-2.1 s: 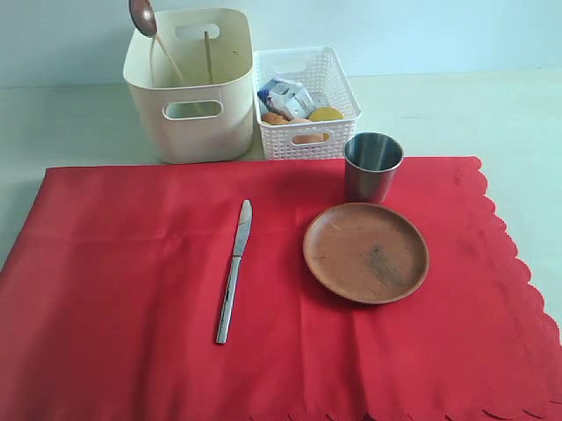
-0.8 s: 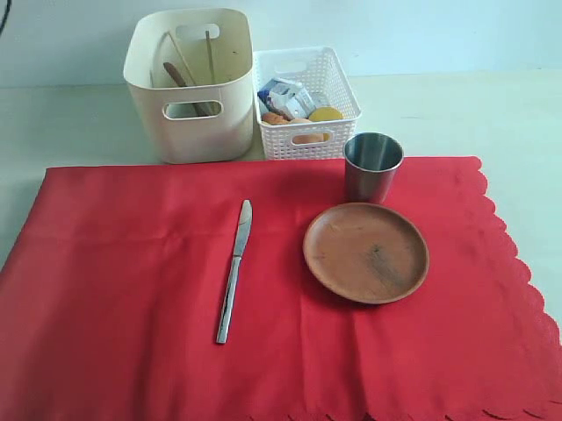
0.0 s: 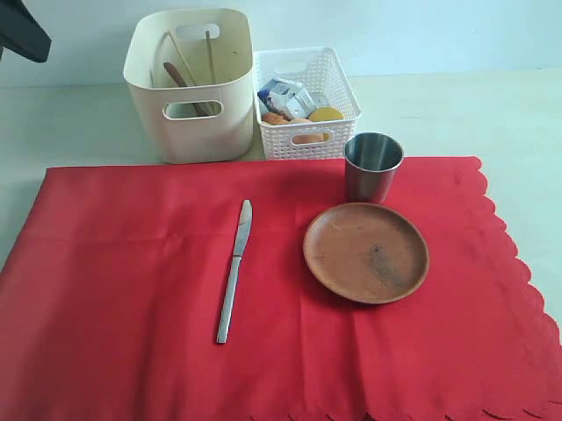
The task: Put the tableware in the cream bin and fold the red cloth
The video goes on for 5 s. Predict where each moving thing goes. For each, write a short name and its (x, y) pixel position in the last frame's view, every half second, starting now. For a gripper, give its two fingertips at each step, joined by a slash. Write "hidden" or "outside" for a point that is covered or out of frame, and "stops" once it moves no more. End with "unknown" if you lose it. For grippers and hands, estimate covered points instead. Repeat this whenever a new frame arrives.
robot's left gripper: outside/(49, 55) (59, 122)/(105, 113) (83, 142)/(128, 137) (89, 137)/(134, 131) (121, 154)/(165, 150) (139, 177)/(181, 174) (147, 183)/(188, 182) (149, 179)/(190, 177) (152, 175)/(193, 175) (175, 205)/(214, 210) (207, 253)/(244, 263)

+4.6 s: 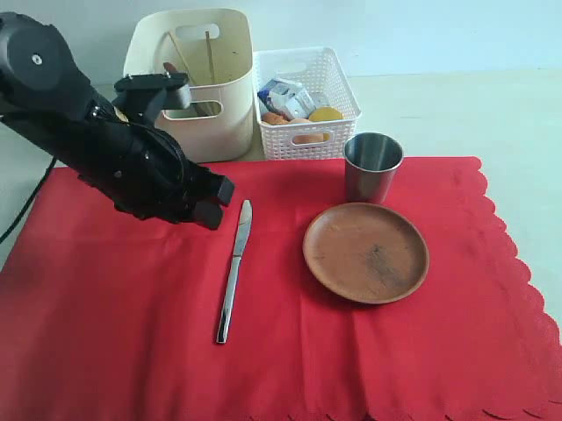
steel table knife: (234, 269) (234, 269) (234, 269) (234, 269) (234, 269) (234, 265) (234, 244) (143, 105) (104, 35) (158, 22) (182, 45)
robot's left gripper: (182, 216)/(220, 222) (209, 261)/(246, 272) (219, 270)/(256, 278) (211, 263)/(246, 271) (216, 271)/(252, 283) (227, 276)/(239, 279) (230, 250)/(240, 253) (151, 119)/(162, 121) outside outside (187, 43)/(196, 43)

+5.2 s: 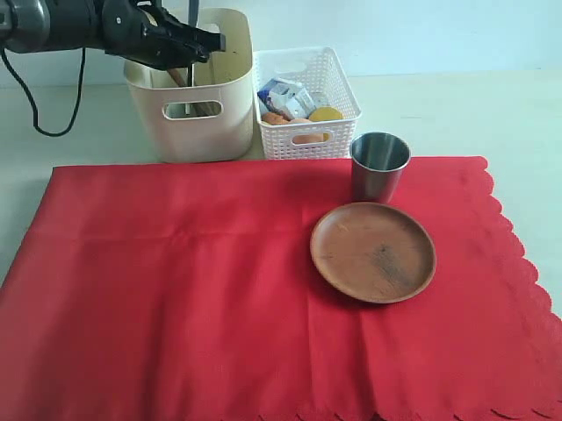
steel table knife: (191, 54) (200, 73) (202, 79) (202, 80) hidden hidden hidden hidden (202, 80) stops
brown wooden plate: (373, 253) (373, 253) (373, 253) (373, 253) (373, 253) (373, 253) (373, 253) (373, 253) (375, 253) (384, 255) (396, 257)
robot's left gripper: (190, 54)/(198, 54) (180, 66)/(209, 65) outside (165, 61)/(210, 54) (215, 157)/(258, 156) (280, 208)/(321, 199) (310, 234)/(347, 220) (307, 236)/(344, 223) (317, 251)/(354, 240) (325, 250)/(346, 245) (334, 245)/(335, 244)

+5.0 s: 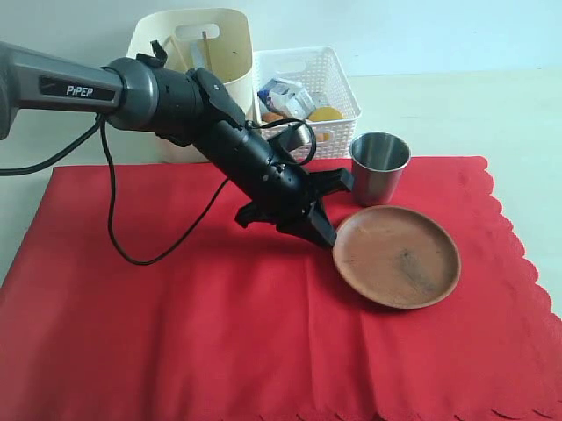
brown wooden plate: (396, 257) (396, 257) (398, 254) (403, 249) (414, 233) (422, 205) (378, 122) (296, 90) (214, 58) (157, 34) (191, 51)
robot's left gripper: (334, 245)/(335, 244) (323, 248)/(354, 238) (333, 250)/(365, 243) (344, 251)/(353, 248) (353, 222)/(361, 220) (362, 192)/(371, 190) (294, 77)/(303, 74) outside outside (108, 21)/(114, 19) (153, 45)/(158, 44)

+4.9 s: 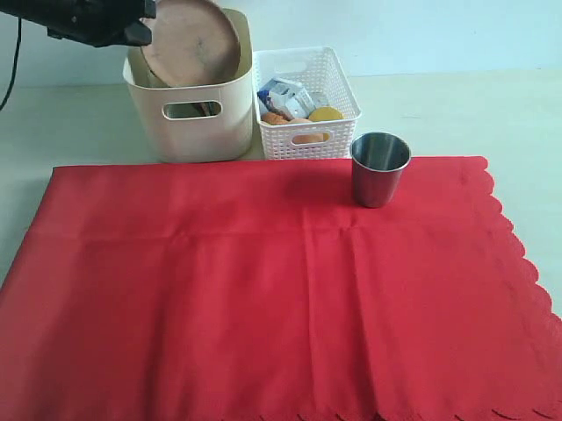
brown wooden plate: (190, 44) (198, 77) (195, 92) stops
steel cup: (379, 168) (379, 168) (379, 168) (379, 168) (379, 168) (379, 168) (379, 168) (383, 157) (386, 145) (387, 109) (321, 63)
robot's left gripper: (146, 37)/(152, 36) (152, 52)/(168, 49) outside (170, 9)/(203, 0) (282, 44)/(321, 40) (339, 139)/(385, 144) (338, 156)/(380, 151) (346, 169)/(371, 164) (360, 160)/(366, 159) (360, 106)/(367, 105) (305, 50)/(312, 51)

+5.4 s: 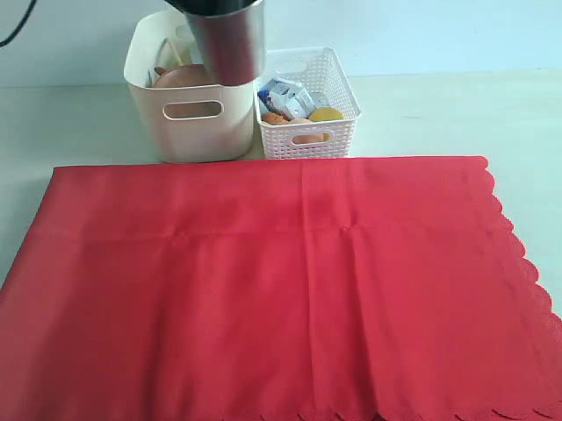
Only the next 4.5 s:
steel cup: (225, 32) (174, 10) (171, 33) (185, 63) (194, 71) (198, 73) stops
robot's left gripper: (204, 13)/(210, 13) outside (149, 12)/(154, 11) (172, 75)/(176, 74) (161, 74)/(191, 68) (145, 17)/(183, 9) outside outside (80, 1)/outside outside

